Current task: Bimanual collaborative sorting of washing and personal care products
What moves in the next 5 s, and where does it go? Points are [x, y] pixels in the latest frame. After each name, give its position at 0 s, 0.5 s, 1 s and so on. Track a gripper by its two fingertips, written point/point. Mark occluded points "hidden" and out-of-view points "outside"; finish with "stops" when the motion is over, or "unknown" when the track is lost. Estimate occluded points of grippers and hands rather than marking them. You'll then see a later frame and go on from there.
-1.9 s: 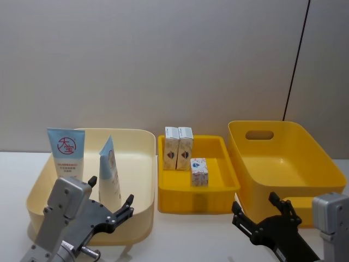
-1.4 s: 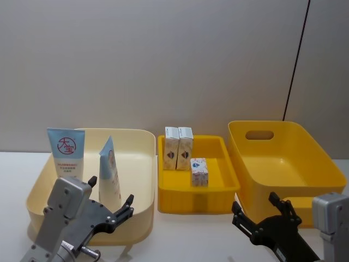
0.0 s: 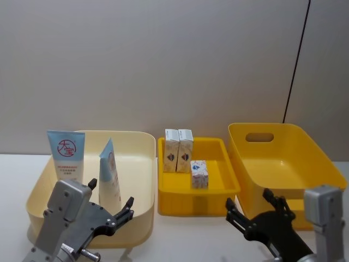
white tissue pack with pink pattern: [200, 174] [200, 174] [200, 174] [200, 174] [200, 174] [200, 174] [199, 173] [197, 173] [196, 171] [197, 152] [209, 116]
robot's right gripper: [229, 201]/[266, 190] [204, 189]/[240, 179] [195, 178]/[230, 171] [189, 171]/[223, 165] [184, 171]/[217, 164] [180, 174]/[212, 167] [182, 174]/[208, 169] [189, 174]/[202, 171] [188, 174]/[202, 171] [188, 159]/[202, 156] [197, 121]/[212, 118]

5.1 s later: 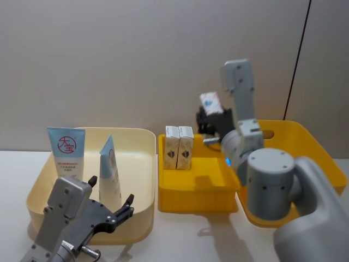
white tissue pack with pink pattern: [212, 108] [259, 81] [290, 90] [288, 135] [281, 176] [275, 175] stops
robot's left gripper: [95, 179]/[130, 197] [95, 179]/[130, 197] [95, 179]/[130, 197] [95, 179]/[130, 197] [95, 179]/[130, 197] [94, 175]/[129, 193] [94, 159]/[129, 177] [90, 158]/[124, 172] [84, 163]/[119, 170] [97, 160]/[130, 168] [103, 157]/[135, 167]
robot's right gripper: [203, 111]/[218, 109] [250, 78]/[266, 76] [284, 88]/[301, 87] [286, 117]/[301, 116] [276, 131]/[305, 130] [273, 136]/[308, 134] stops

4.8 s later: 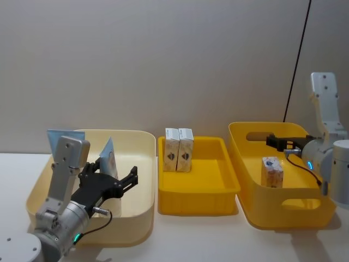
blue and white cleanser tube: [110, 178] [111, 179] [114, 178] [117, 178] [119, 178] [119, 178] [119, 160] [125, 131] [129, 113] [131, 107] [133, 102]
robot's left gripper: [101, 158]/[134, 167] [105, 156]/[136, 166] [113, 158]/[129, 163] [117, 160]/[124, 162] [117, 160]/[124, 162] [117, 160]/[124, 162] [116, 140]/[123, 143] [120, 108]/[127, 110] [125, 90]/[132, 92] [126, 86]/[133, 88] [127, 80]/[134, 83]
robot's right gripper: [273, 137]/[307, 136] [273, 137]/[307, 136] [272, 137]/[307, 136] [272, 137]/[307, 136] [272, 137]/[307, 136] [272, 137]/[307, 136] [273, 137]/[308, 136] [272, 137]/[307, 136] [255, 130]/[289, 123] [229, 121]/[261, 107] [212, 122]/[242, 102]

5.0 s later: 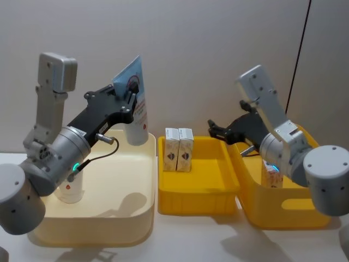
blue and white cleanser tube: [133, 102] [136, 95] [138, 92] [138, 95] [138, 97] [137, 98] [138, 99] [142, 98] [144, 97] stops
robot's left gripper: [127, 80]/[134, 83] [131, 73]/[138, 75] [132, 69]/[139, 71] [132, 73]/[138, 75] [127, 78]/[134, 80] [125, 80]/[132, 82] [130, 80]/[137, 82] [133, 81]/[140, 83] [137, 79]/[144, 81] stops
robot's right gripper: [212, 122]/[242, 102] [190, 132]/[215, 106] [169, 146]/[189, 114] [147, 149]/[164, 115] [140, 143]/[158, 109] [145, 146]/[163, 114] [143, 144]/[161, 113] [141, 140]/[160, 111] [133, 141]/[152, 112] [133, 136]/[153, 108] [134, 134]/[153, 108]

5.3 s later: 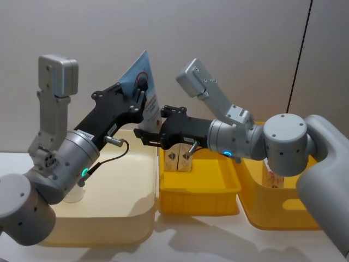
white tissue pack with pink pattern: [272, 174] [272, 174] [272, 174] [272, 174] [272, 174] [272, 174] [272, 174] [272, 174] [274, 174] [280, 172] [286, 176]
blue and white cleanser tube: [143, 94] [143, 94] [143, 94] [143, 94] [162, 90] [194, 82] [227, 79] [255, 84] [268, 109] [273, 160] [273, 170]
robot's left gripper: [135, 77]/[142, 79] [135, 77]/[142, 79] [135, 77]/[142, 79] [130, 74]/[149, 80] [122, 72]/[157, 83] stops
robot's right gripper: [135, 131]/[150, 111] [136, 129]/[149, 112] [136, 129]/[149, 112] [136, 129]/[149, 112] [143, 126]/[157, 109] [179, 117]/[194, 102] [223, 111]/[239, 100] [251, 118]/[266, 108] [274, 129]/[287, 119] [285, 134]/[304, 122] [291, 135]/[311, 123]

